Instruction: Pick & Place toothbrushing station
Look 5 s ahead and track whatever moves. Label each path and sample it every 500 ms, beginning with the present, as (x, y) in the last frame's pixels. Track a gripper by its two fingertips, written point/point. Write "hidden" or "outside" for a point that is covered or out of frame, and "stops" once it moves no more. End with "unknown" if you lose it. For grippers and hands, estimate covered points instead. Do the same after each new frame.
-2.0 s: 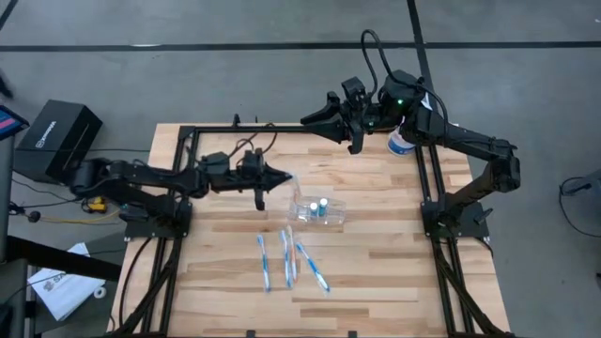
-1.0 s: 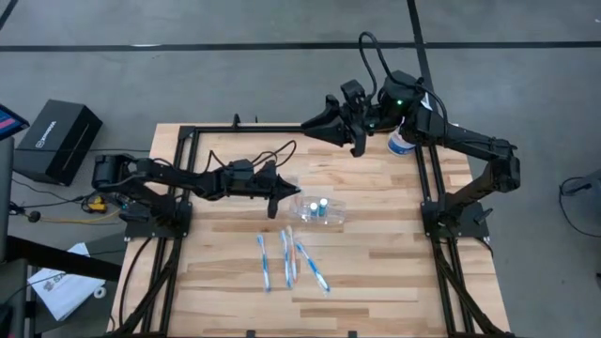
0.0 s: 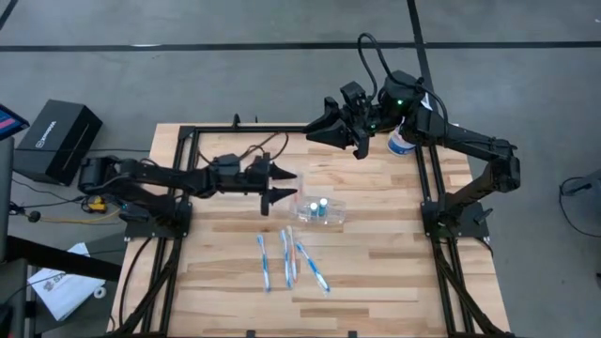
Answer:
wrapped pink toothbrush: (292, 253) (292, 253) (292, 253) (292, 253) (292, 253) (290, 257) (289, 262) (281, 265) (266, 262) (257, 252) (257, 252)
wrapped blue toothbrush: (264, 263) (264, 263) (264, 263) (264, 263) (264, 263) (263, 264) (261, 266) (256, 267) (249, 269) stops
wrapped blue toothbrush: (286, 259) (286, 259) (286, 259) (286, 259) (286, 259) (285, 262) (282, 265) (275, 268) (263, 269) stops
wrapped blue toothbrush: (313, 268) (313, 268) (313, 268) (313, 268) (313, 268) (313, 268) (313, 269) (308, 267) (297, 261) (298, 252) (298, 252)
robot's left gripper: (297, 177)/(298, 190) (295, 178)/(295, 190) (282, 230)/(285, 236) (287, 224)/(294, 226) (292, 233)/(299, 233) (296, 235)/(302, 235) (294, 242)/(296, 243) (284, 256)/(286, 256) (262, 246)/(262, 246) (270, 233)/(274, 233) (264, 218)/(269, 217)

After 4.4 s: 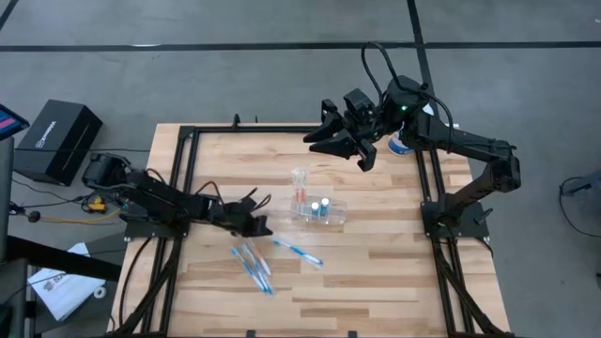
wrapped pink toothbrush: (257, 252) (257, 252) (257, 252) (258, 252) (258, 252) (270, 239) (280, 220) (277, 192) (278, 175) (290, 185) (294, 196)
robot's left gripper: (269, 234)/(272, 234) (267, 220)/(273, 219) (236, 218)/(242, 218) (237, 225)/(246, 225) (243, 227)/(250, 227) (252, 224)/(252, 224) (278, 198)/(278, 198) (268, 181)/(268, 181) (266, 168)/(266, 168) (281, 171)/(281, 171) (290, 185)/(290, 185)
robot's right gripper: (309, 148)/(304, 141) (309, 148)/(304, 141) (309, 148)/(304, 141) (309, 148)/(304, 141) (309, 148)/(304, 141) (309, 148)/(304, 141) (309, 141)/(304, 134) (310, 128)/(305, 121) (311, 116)/(307, 109) stops

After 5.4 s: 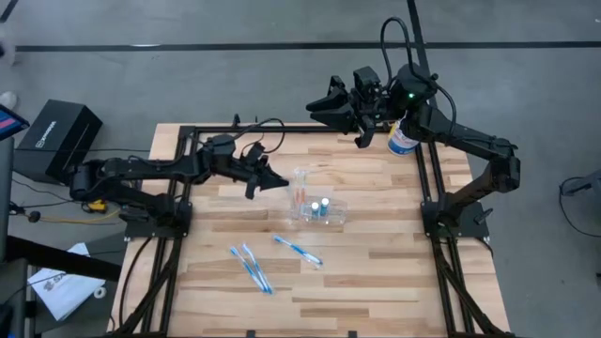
robot's left gripper: (289, 183)/(289, 183) (288, 181)/(288, 181) (288, 177)/(288, 177) (293, 185)/(293, 185) (298, 189)/(298, 189) (300, 188)/(300, 188) (301, 182)/(300, 187) (298, 159)/(296, 165) (262, 130)/(254, 136) (265, 151)/(258, 157) (257, 159)/(251, 162)
robot's right gripper: (310, 115)/(306, 108) (310, 115)/(307, 109) (310, 115)/(307, 109) (310, 115)/(307, 109) (311, 114)/(307, 108) (311, 115)/(307, 108) (312, 115)/(308, 108) (313, 111)/(309, 104) (311, 130)/(306, 124) (289, 136)/(284, 128) (258, 186)/(255, 180)

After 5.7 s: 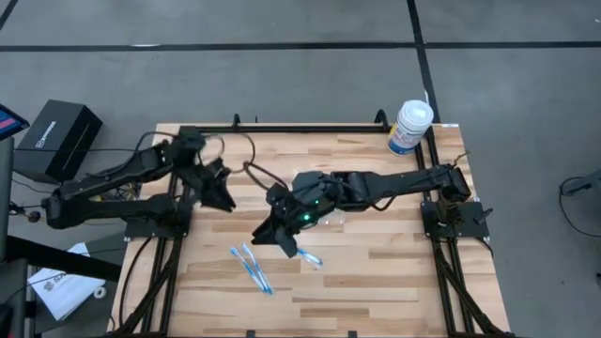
wrapped blue toothbrush: (249, 269) (249, 269) (249, 269) (249, 269) (249, 269) (252, 269) (255, 269) (261, 262) (269, 237) (279, 213) (296, 199)
wrapped blue toothbrush: (258, 269) (258, 269) (258, 269) (258, 269) (258, 269) (264, 261) (270, 253) (273, 248) stops
robot's left gripper: (235, 207)/(232, 210) (226, 230)/(224, 236) (234, 248)/(229, 257) (233, 247)/(228, 255) (234, 245)/(230, 253) (236, 247)/(233, 254) (237, 252)/(236, 253) (235, 261)/(235, 262) (254, 232)/(253, 232) (252, 227)/(252, 227) (270, 205)/(270, 205)
robot's right gripper: (253, 242)/(254, 236) (258, 241)/(258, 235) (259, 240)/(258, 234) (256, 238)/(255, 232) (255, 236)/(254, 230) (252, 233)/(251, 227) (253, 234)/(252, 228) (248, 221)/(246, 216) (248, 195)/(245, 189) (287, 199)/(286, 192) (297, 197)/(295, 189)

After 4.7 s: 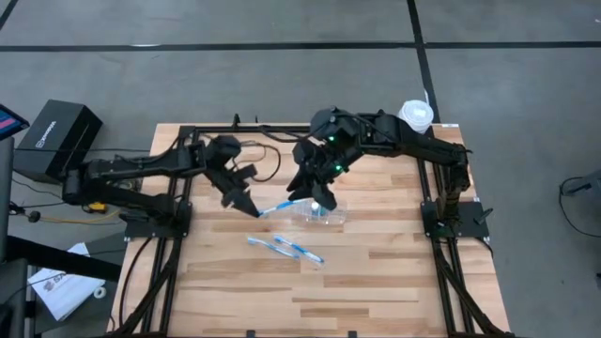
wrapped blue toothbrush: (284, 205) (305, 194) (311, 187) (313, 181) (315, 181) (297, 167) (276, 117) (262, 89) (262, 105) (258, 111) (257, 117)
robot's left gripper: (259, 216)/(258, 217) (275, 205)/(275, 205) (280, 192)/(280, 192) (281, 192)/(280, 192) (284, 173)/(280, 173) (264, 115)/(259, 117) (233, 71)/(229, 79) (227, 65)/(223, 74) (231, 76)/(227, 87) (231, 84)/(225, 96) (243, 93)/(236, 105)
robot's right gripper: (289, 199)/(288, 191) (298, 194)/(297, 186) (300, 192)/(299, 184) (299, 186)/(299, 185) (300, 187)/(300, 186) (282, 167)/(282, 166) (263, 87)/(263, 87) (258, 78)/(258, 78) (256, 93)/(256, 93) (254, 100)/(254, 100) (252, 107)/(252, 107)

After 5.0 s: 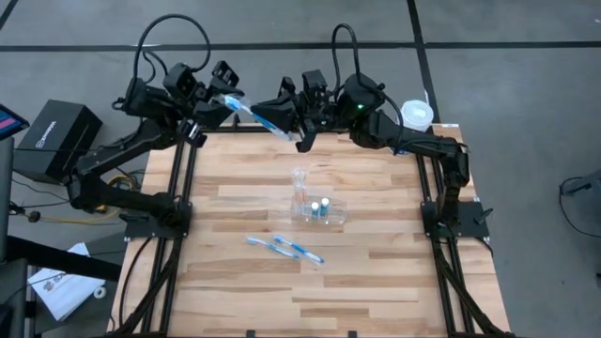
wrapped blue toothbrush: (257, 117) (257, 117) (250, 124) (251, 120) (249, 123) (249, 128) (282, 150) (319, 177) (335, 199) stops
robot's left gripper: (243, 93)/(236, 105) (242, 100)/(234, 112) (241, 101)/(233, 112) (238, 98)/(233, 105) (236, 98)/(236, 99) (238, 102)/(238, 103) (285, 133)/(285, 133) (325, 166)/(324, 166) (345, 189)/(345, 190) (345, 186)/(345, 186) (347, 194)/(347, 195)
robot's right gripper: (252, 107)/(252, 107) (253, 103)/(253, 103) (243, 113)/(243, 113) (244, 110)/(244, 110) (245, 110)/(245, 109) (271, 107)/(268, 97) (315, 114)/(315, 107) (344, 138)/(347, 132) (358, 142)/(361, 135) (364, 143)/(367, 136) (365, 143)/(367, 136)

